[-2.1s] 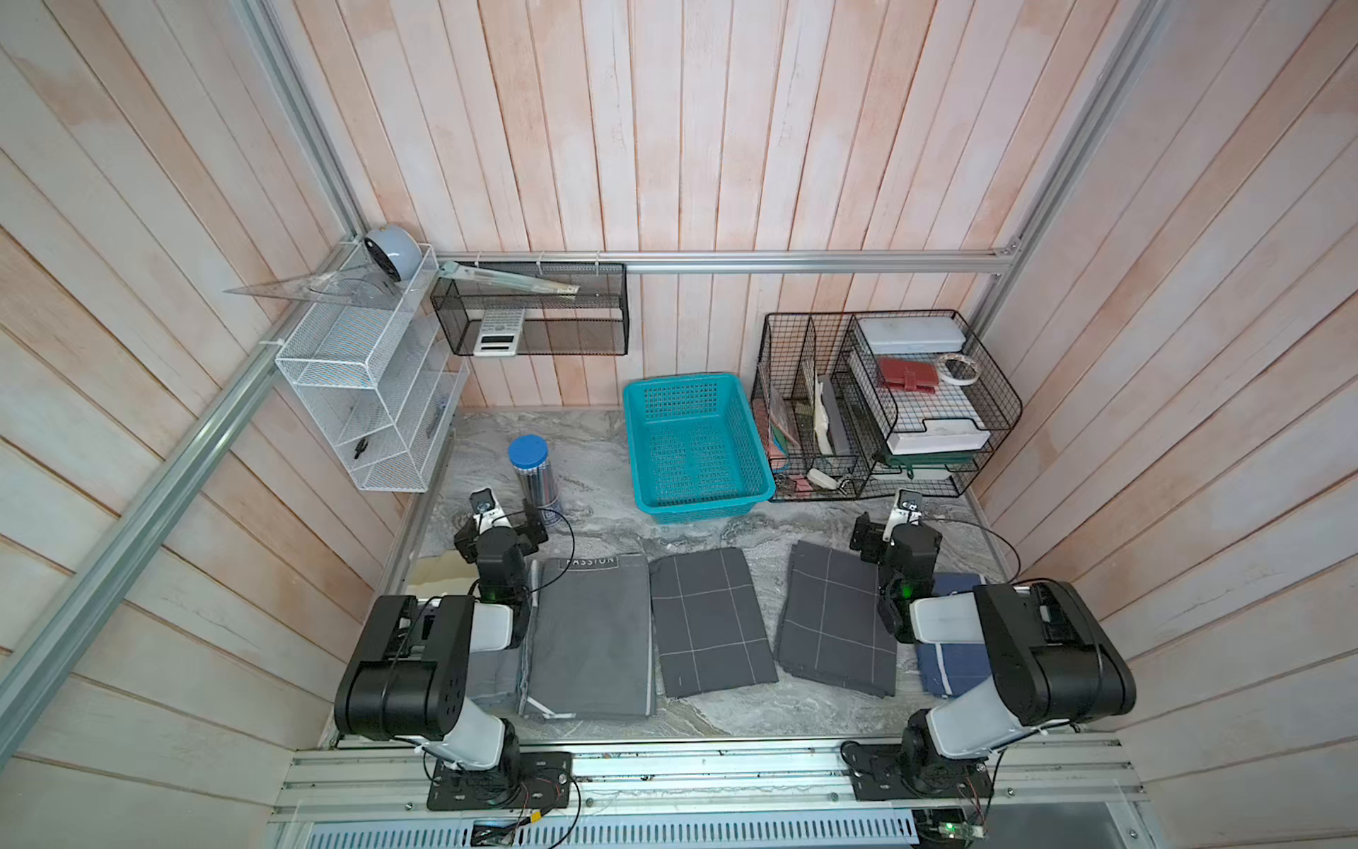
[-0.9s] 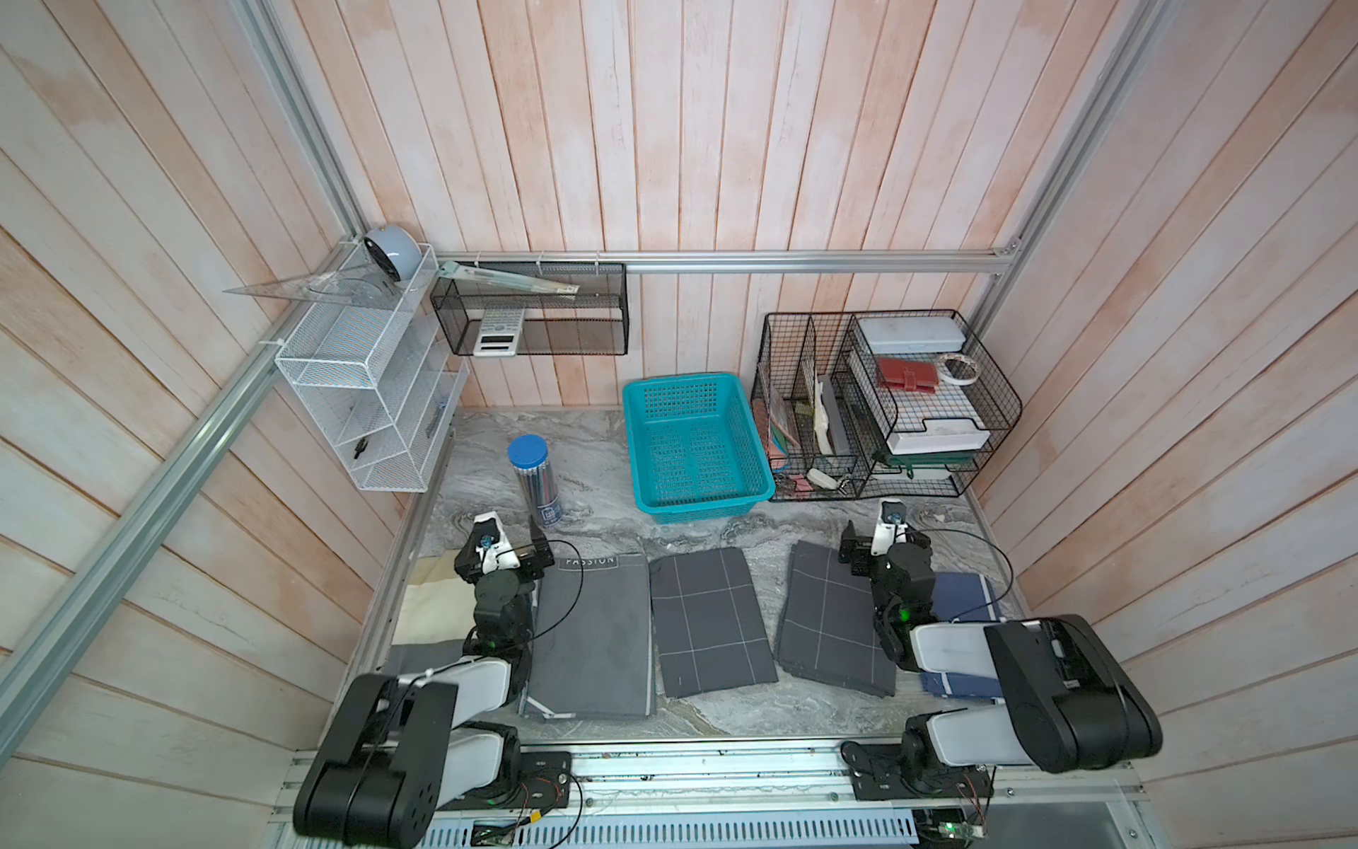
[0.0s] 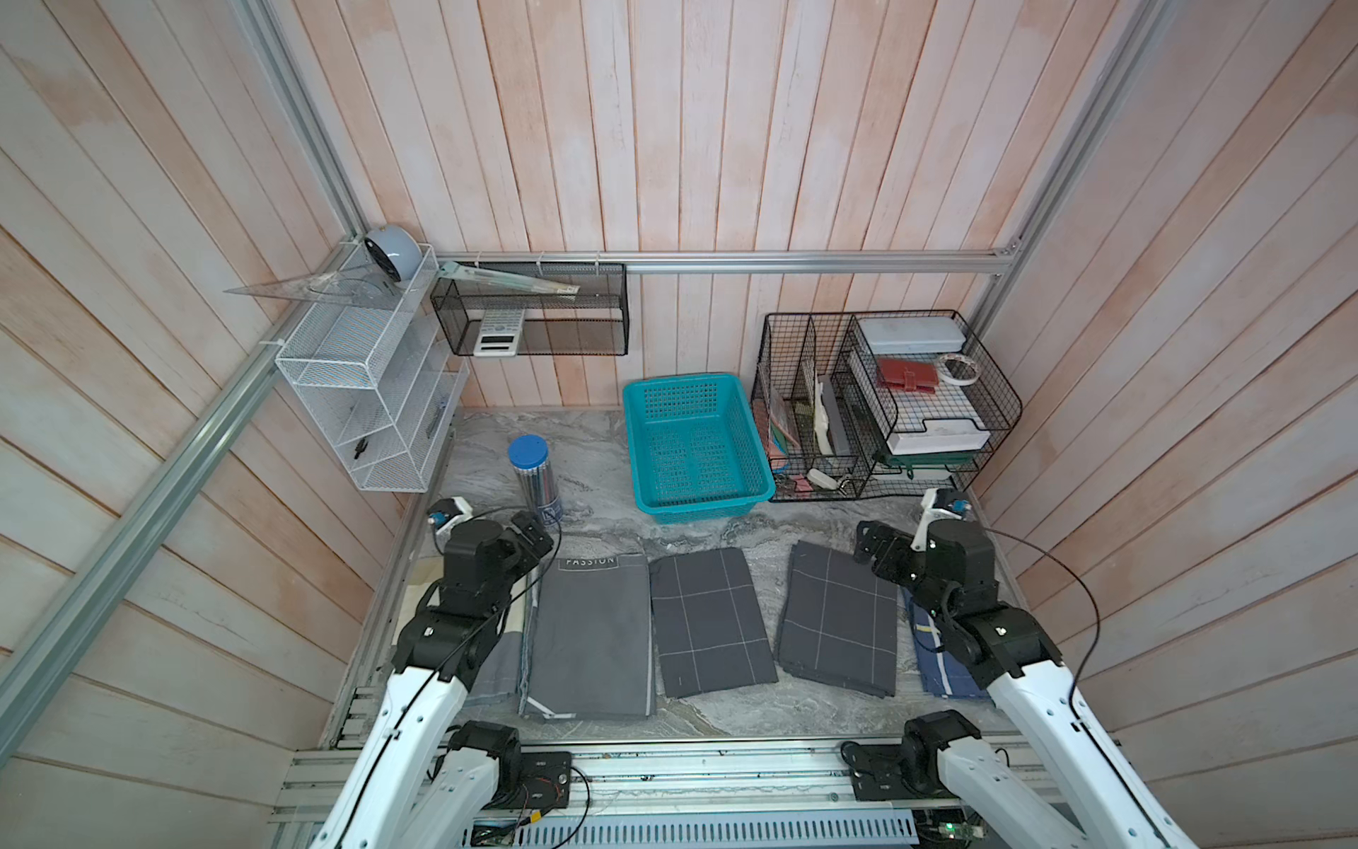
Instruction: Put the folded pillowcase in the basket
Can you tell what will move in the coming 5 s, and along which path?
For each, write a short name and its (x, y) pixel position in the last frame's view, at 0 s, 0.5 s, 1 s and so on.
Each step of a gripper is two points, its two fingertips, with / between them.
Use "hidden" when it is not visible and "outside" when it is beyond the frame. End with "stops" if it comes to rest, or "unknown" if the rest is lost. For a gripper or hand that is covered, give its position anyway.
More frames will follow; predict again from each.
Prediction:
dark grey checked pillowcase: (838, 618) (838, 618) (838, 618) (841, 617) (853, 615) (865, 614) stops
robot's left gripper: (492, 552)/(537, 517) (564, 582)/(614, 559) (569, 603)/(616, 576) (618, 600)/(664, 583) (649, 578)/(691, 568) (656, 585)/(696, 578) (659, 582)/(698, 576) (662, 585)/(693, 581) (681, 583)/(706, 579) (700, 585)/(708, 583) (703, 591)/(709, 590)
robot's right gripper: (859, 525)/(910, 545) (729, 580)/(778, 571) (680, 597)/(724, 584) (714, 579)/(758, 577) (734, 578)/(778, 578) (787, 582)/(829, 602) (770, 590)/(810, 601) (755, 595)/(789, 603) (745, 585)/(770, 592) (751, 592)/(765, 596) (761, 595)/(767, 596)

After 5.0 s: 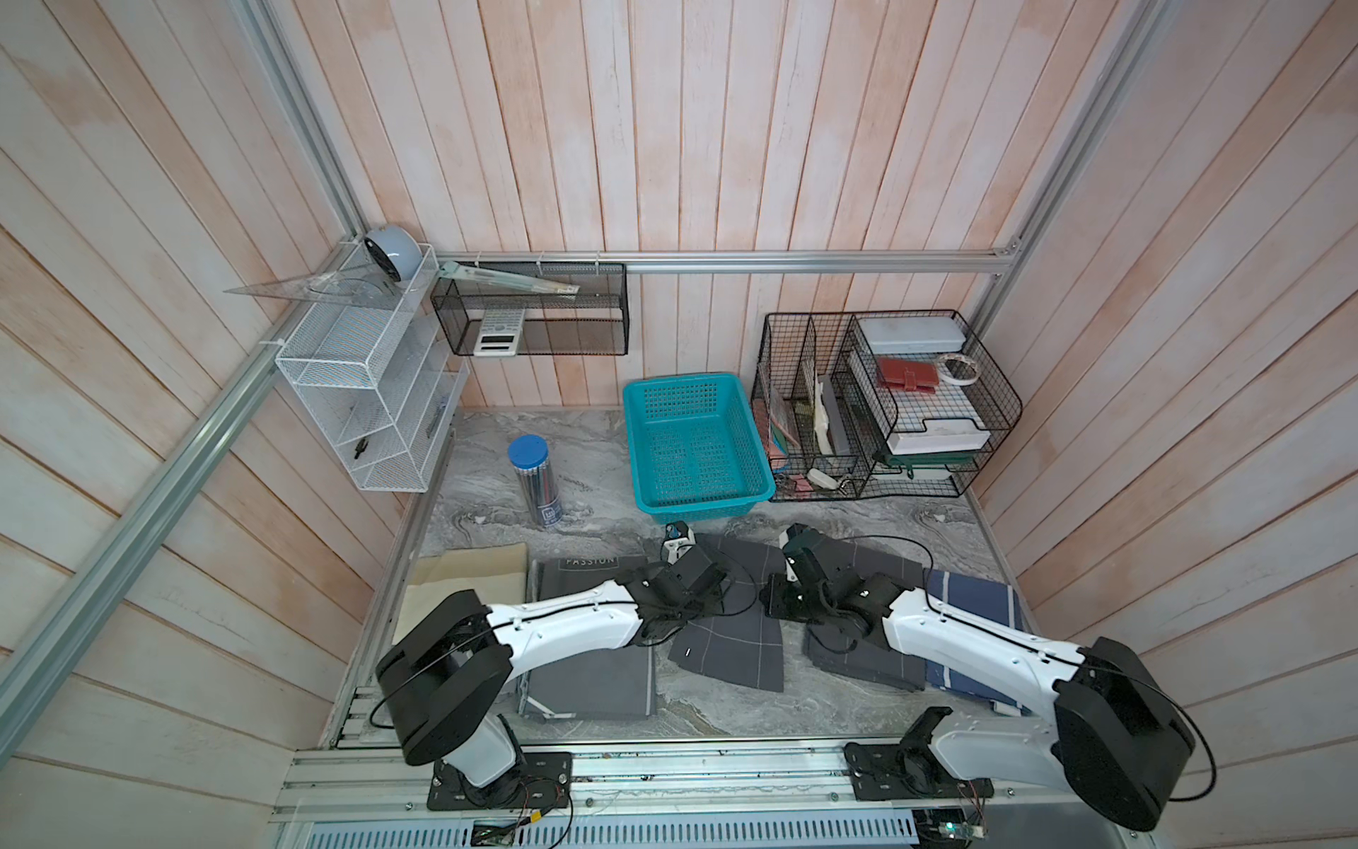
dark grey checked pillowcase: (730, 611) (722, 554) (704, 477) (698, 447) (696, 450) (694, 456) stops
dark grey checked pillowcase: (868, 613) (868, 613) (868, 613) (868, 613) (868, 613) (868, 613) (868, 613) (868, 613) (868, 613) (867, 612) (837, 609)
robot's left gripper: (703, 591)/(709, 590) (691, 543)/(698, 541) (664, 462)/(670, 459) (659, 432)/(664, 429) (657, 442)/(662, 440) (658, 449)/(665, 446) (646, 456)/(668, 446) (608, 453)/(646, 436) (584, 566)/(629, 547) (626, 583)/(672, 567) (622, 586)/(668, 568)
robot's right gripper: (761, 595)/(767, 596) (758, 540)/(764, 541) (726, 452)/(731, 452) (711, 419)/(716, 419) (702, 429)/(707, 430) (703, 437)/(708, 437) (702, 435)/(725, 435) (733, 426)/(764, 426) (800, 557)/(836, 561) (802, 585)/(838, 591) (764, 589)/(799, 591)

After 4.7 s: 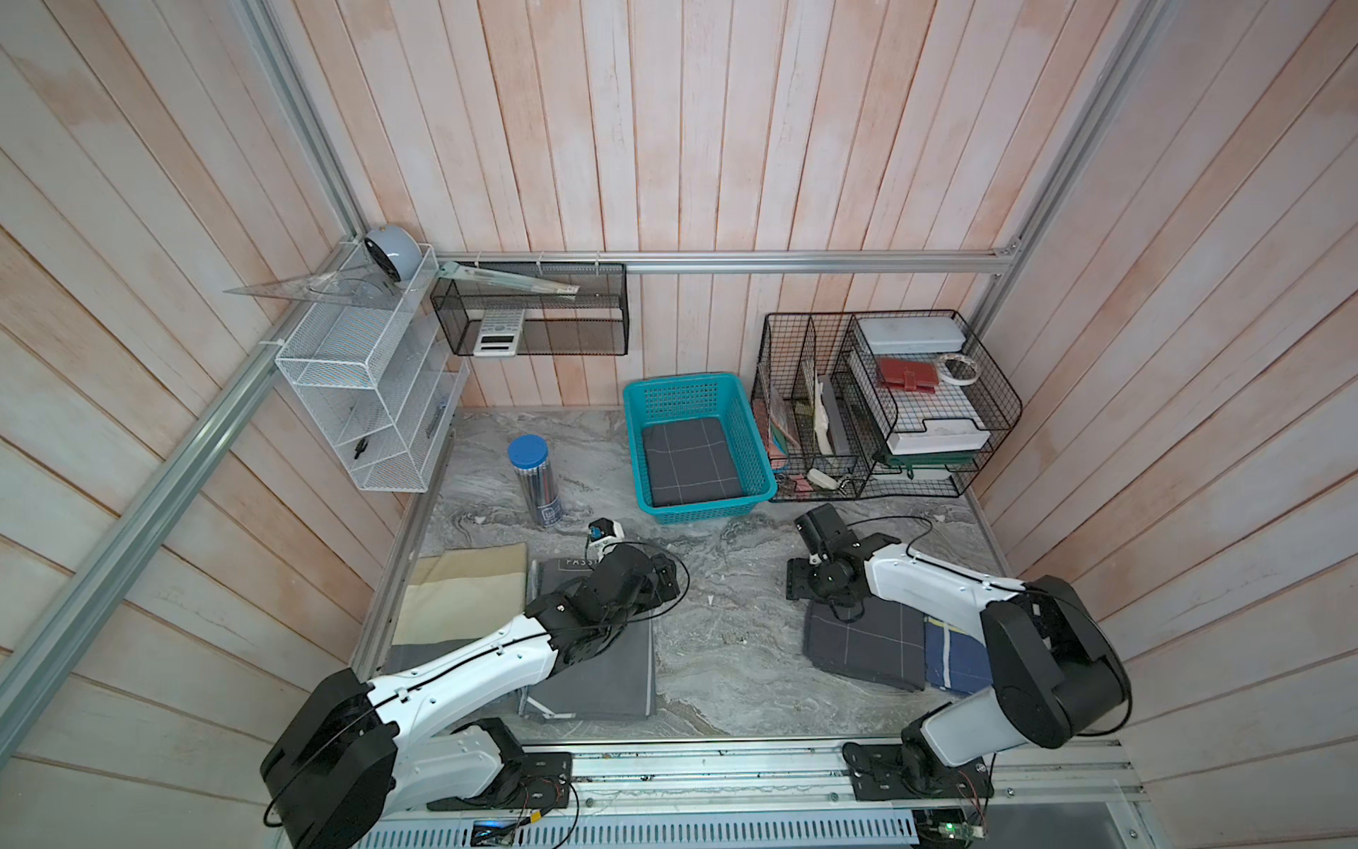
dark grey checked pillowcase: (866, 611) (817, 607) (789, 605) (769, 606) (749, 607) (741, 614) (733, 619) (730, 620) (733, 624) (735, 610) (723, 550)
robot's left gripper: (627, 583)/(674, 566) (620, 586)/(666, 567) (624, 600)/(671, 582) (638, 605)/(687, 589) (655, 606)/(700, 593) (673, 613)/(711, 603) (665, 604)/(697, 593) (677, 605)/(704, 597) (691, 605)/(699, 603) (704, 594)/(708, 593) (676, 546)/(679, 544)
robot's right gripper: (789, 587)/(825, 591) (730, 599)/(764, 598) (774, 578)/(811, 583) (752, 620)/(788, 620) (757, 598)/(794, 598) (764, 622)/(800, 622) (767, 612)/(803, 614) (761, 612)/(790, 617) (758, 619)/(771, 620) (767, 611)/(772, 611) (756, 547)/(761, 547)

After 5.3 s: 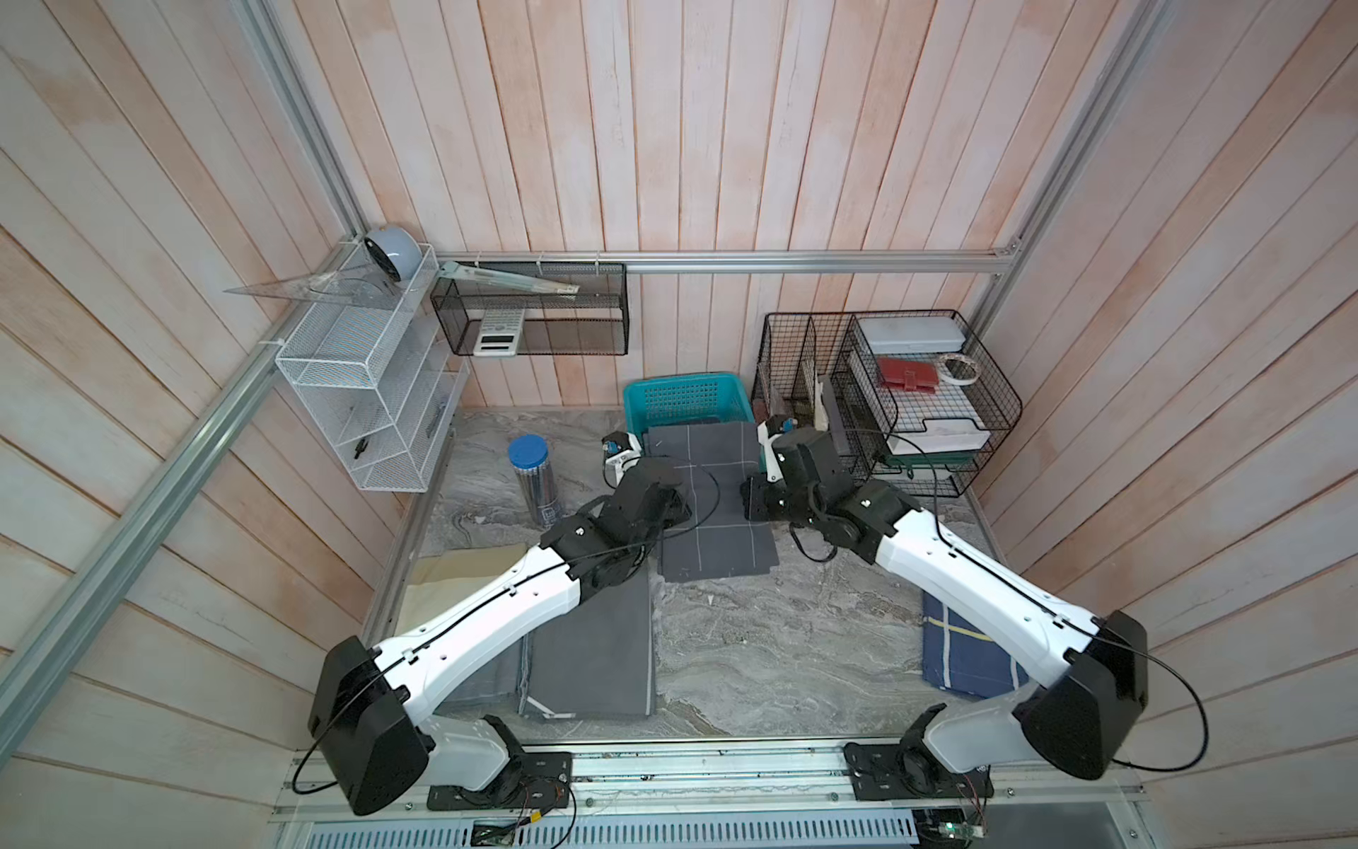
dark grey checked pillowcase: (709, 501) (702, 435) (696, 446) (694, 452) stops
grey pillowcase with lettering: (588, 635) (588, 635) (588, 635) (588, 635) (588, 635) (588, 635) (588, 635) (588, 635) (588, 635) (588, 635) (646, 623)
robot's left gripper: (665, 487)/(670, 486) (655, 426)/(659, 424) (651, 433)/(655, 432) (654, 448)/(657, 447) (655, 455)/(659, 454) (650, 457)/(664, 453) (626, 452)/(652, 442) (544, 544)/(586, 525) (475, 563)/(524, 532) (442, 588)/(494, 550) (485, 583)/(541, 551)
robot's right gripper: (742, 488)/(747, 488) (720, 419)/(725, 420) (711, 431)/(715, 431) (711, 447)/(715, 448) (712, 449)/(716, 450) (708, 447)/(730, 448) (713, 453)/(738, 454) (695, 543)/(731, 532) (631, 599)/(664, 578) (591, 618)/(624, 593) (640, 625)/(673, 602)

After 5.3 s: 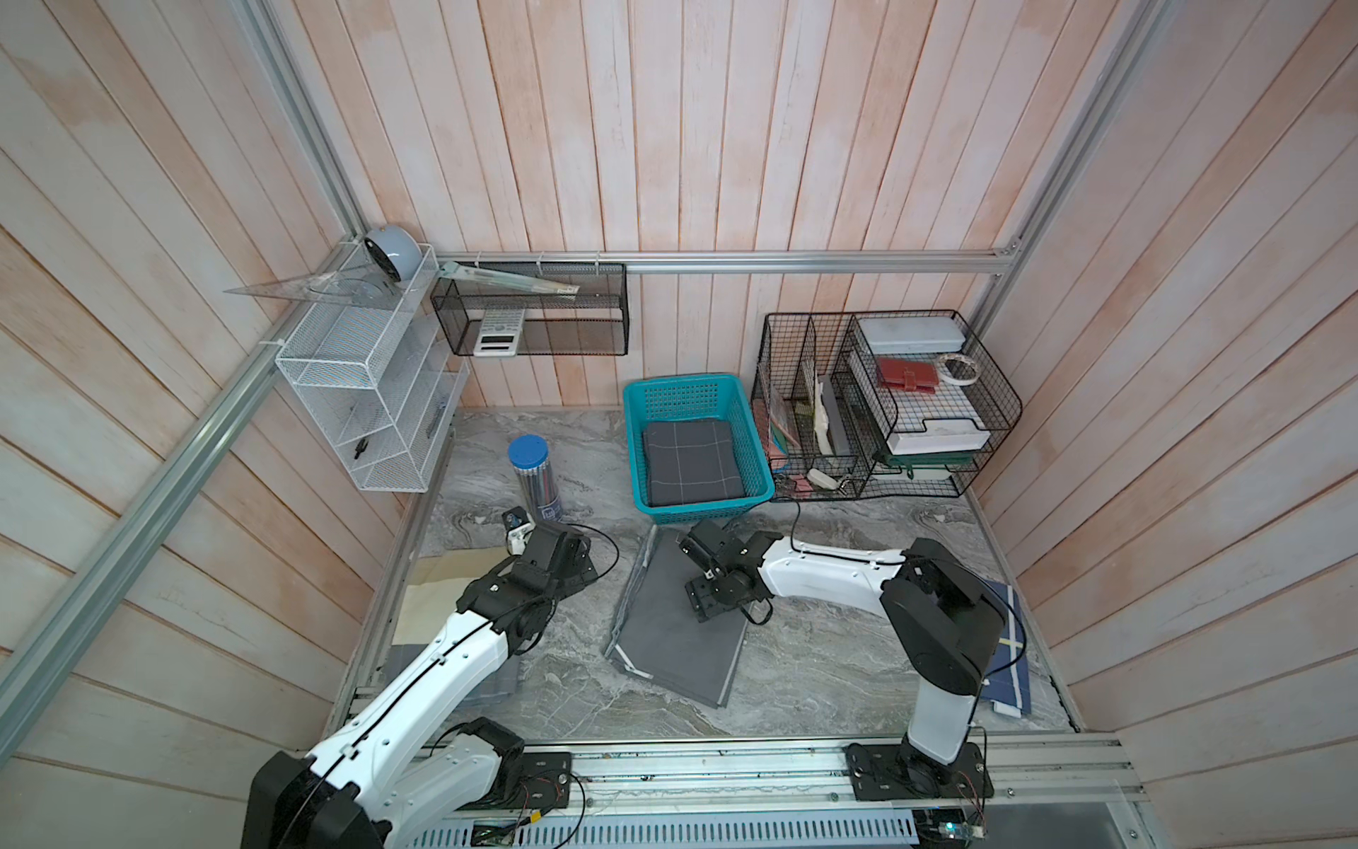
grey pillowcase with lettering: (685, 616) (689, 616) (691, 617) (690, 618) (691, 619) (697, 623) (689, 624) (682, 624) (685, 616) (691, 588) (698, 560)
robot's left gripper: (527, 582)/(580, 557) (585, 589)/(635, 579) (620, 605)/(662, 600) (630, 612)/(643, 609) (614, 597)/(642, 588) (646, 588)/(674, 582) (653, 603)/(656, 602) (637, 603)/(640, 602) (642, 602)/(645, 601) (651, 599)/(654, 599) (652, 538)/(655, 538)
robot's right gripper: (696, 606)/(731, 591) (710, 596)/(747, 585) (729, 593)/(767, 589) (730, 591)/(768, 589) (739, 588)/(777, 589) (734, 601)/(769, 606) (729, 596)/(764, 601) (724, 609)/(756, 615) (726, 611)/(735, 613) (738, 605)/(740, 605) (744, 542)/(747, 542)

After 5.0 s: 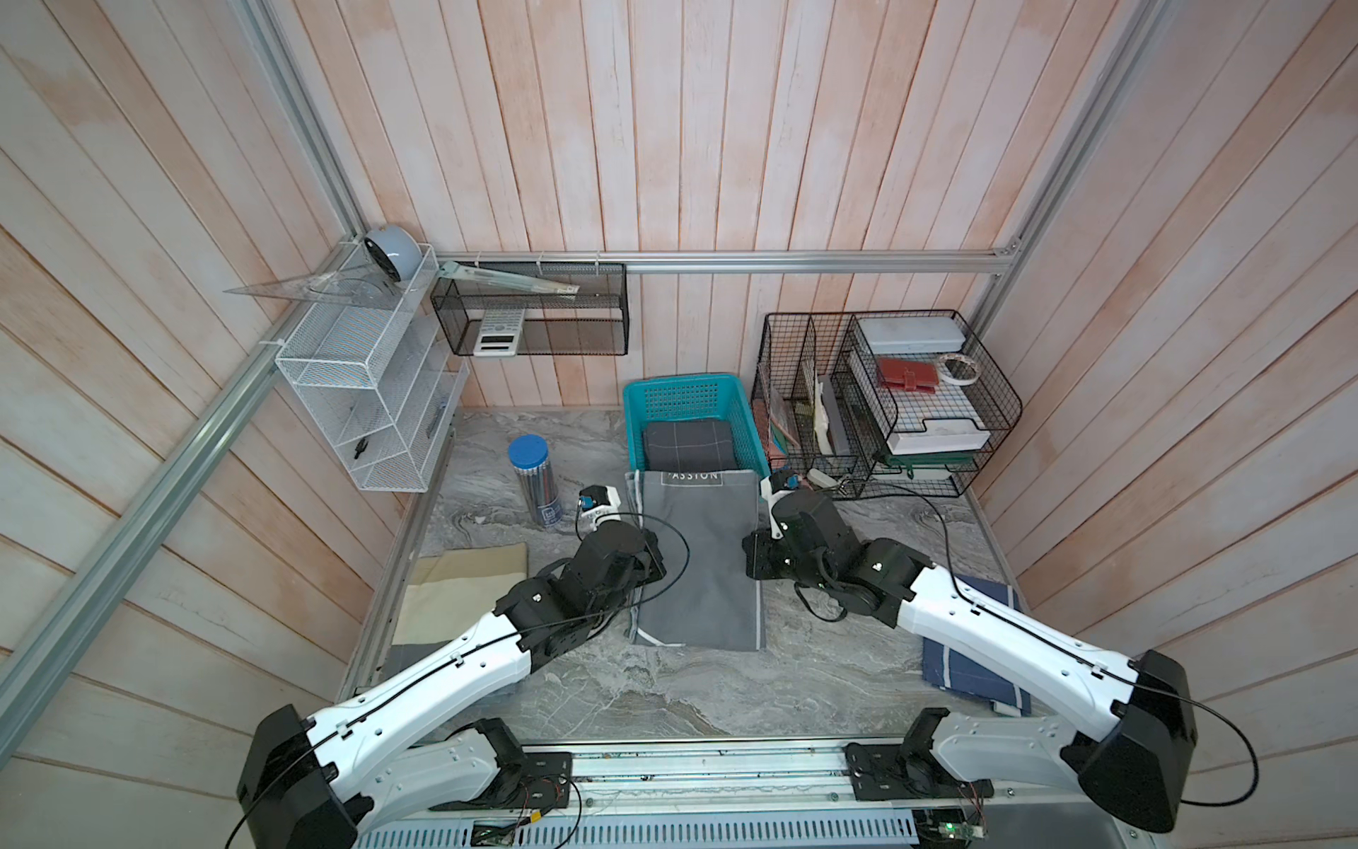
grey pillowcase with lettering: (698, 560) (698, 465) (698, 432) (697, 440) (694, 447) stops
robot's left gripper: (652, 538)/(655, 538) (652, 440)/(655, 439) (657, 416)/(659, 414) (652, 432)/(654, 431) (653, 442)/(655, 441) (648, 445)/(656, 442) (640, 443)/(658, 436) (603, 465)/(634, 453) (496, 579)/(543, 544) (474, 633)/(513, 587) (539, 632)/(579, 593)
robot's right gripper: (744, 542)/(747, 542) (742, 428)/(744, 428) (732, 397)/(734, 397) (724, 423)/(727, 424) (722, 436)/(724, 436) (720, 437)/(722, 437) (714, 439)/(734, 440) (719, 440)/(759, 435) (748, 559)/(798, 553) (741, 555)/(791, 551) (757, 554)/(809, 552)

